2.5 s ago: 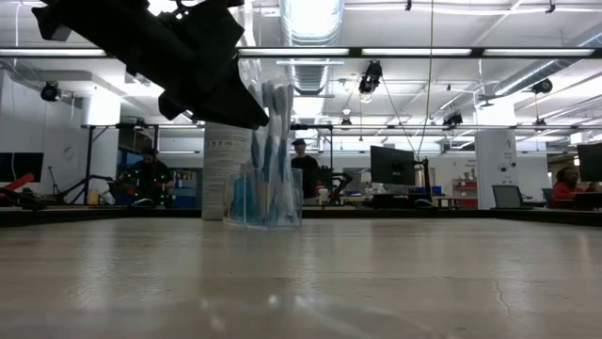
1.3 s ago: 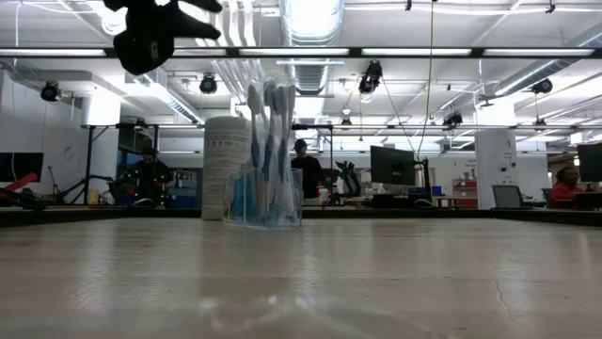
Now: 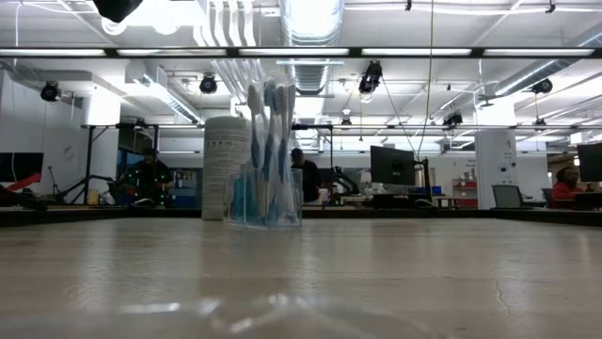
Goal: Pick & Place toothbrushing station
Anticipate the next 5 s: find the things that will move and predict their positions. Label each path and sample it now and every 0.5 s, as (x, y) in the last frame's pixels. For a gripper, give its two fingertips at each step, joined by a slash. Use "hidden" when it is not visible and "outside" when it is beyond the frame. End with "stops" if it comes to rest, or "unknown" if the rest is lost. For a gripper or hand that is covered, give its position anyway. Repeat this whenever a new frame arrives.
blue toothbrush in clear wrapper: (273, 326) (273, 326) (273, 326) (273, 326) (273, 326) (273, 326) (273, 326) (233, 330) hidden hidden (58, 316)

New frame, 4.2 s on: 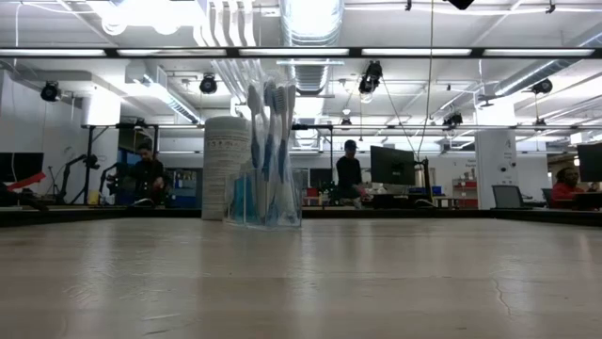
blue toothbrush in clear wrapper: hidden (66, 322) (42, 303) (54, 293) (62, 290) stops
robot's left gripper: outside outside outside (80, 249)/(93, 246) (110, 199)/(123, 196) (135, 102)/(149, 94) (68, 128)/(94, 119) (81, 154)/(103, 148) (77, 161)/(97, 155) (72, 160)/(93, 154) (85, 164)/(105, 158)

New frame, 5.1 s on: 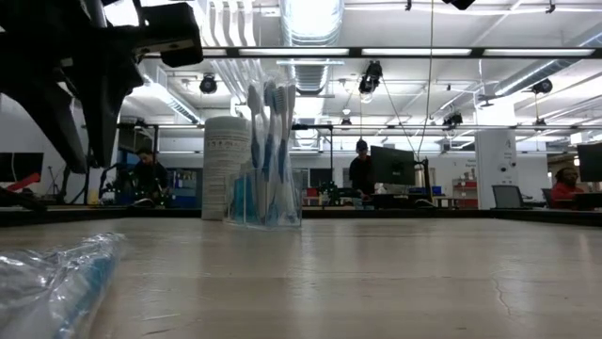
blue toothbrush in clear wrapper: (62, 290) (62, 290) (62, 290) (62, 290) (62, 290) (57, 286) (51, 266) (80, 256) (130, 207) (194, 132) (225, 91)
robot's left gripper: (79, 167)/(100, 162) (83, 161)/(104, 156) (69, 180)/(117, 169) (59, 219)/(133, 201) (48, 258)/(126, 238) (56, 257)/(115, 242) (90, 248)/(93, 247) (154, 221)/(154, 221) (192, 137)/(192, 137) (231, 52)/(231, 52) outside

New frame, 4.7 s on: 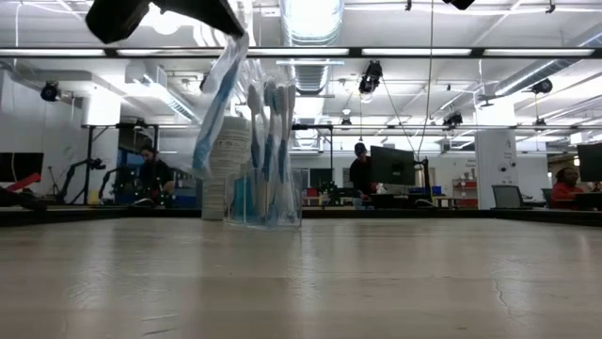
blue toothbrush in clear wrapper: (219, 102) (228, 85) (237, 67) (251, 54) (265, 42) (282, 32) (300, 23) (301, 54) (294, 100) (293, 108) (293, 107)
robot's left gripper: (238, 36)/(238, 35) outside outside outside outside outside outside outside (297, 25)/(297, 24) (287, 55)/(287, 55) (295, 29)/(295, 29)

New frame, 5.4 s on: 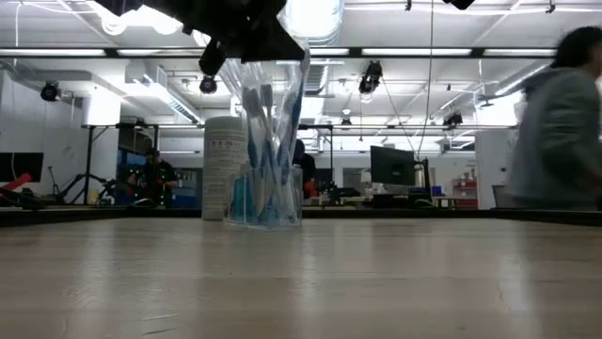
blue toothbrush in clear wrapper: (292, 124) (287, 155) (287, 155) (289, 151) stops
robot's left gripper: (300, 54)/(300, 53) (302, 88)/(302, 88) (299, 93)/(301, 92) (290, 79)/(303, 69) (271, 72)/(285, 60) outside outside outside outside outside (139, 21)/outside

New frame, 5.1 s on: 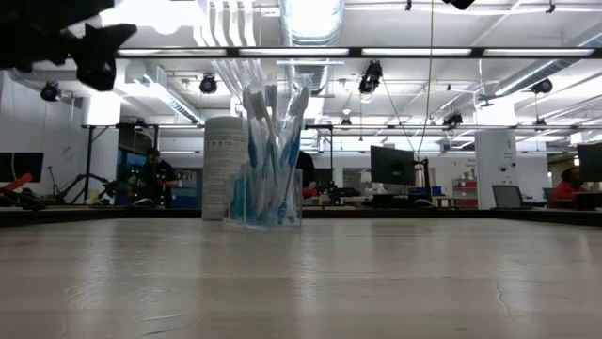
robot's left gripper: (138, 31)/(116, 8) (138, 69)/(117, 51) (138, 78)/(116, 63) stops
robot's right gripper: outside outside outside outside outside outside outside outside outside outside/(536, 8) outside/(537, 8)

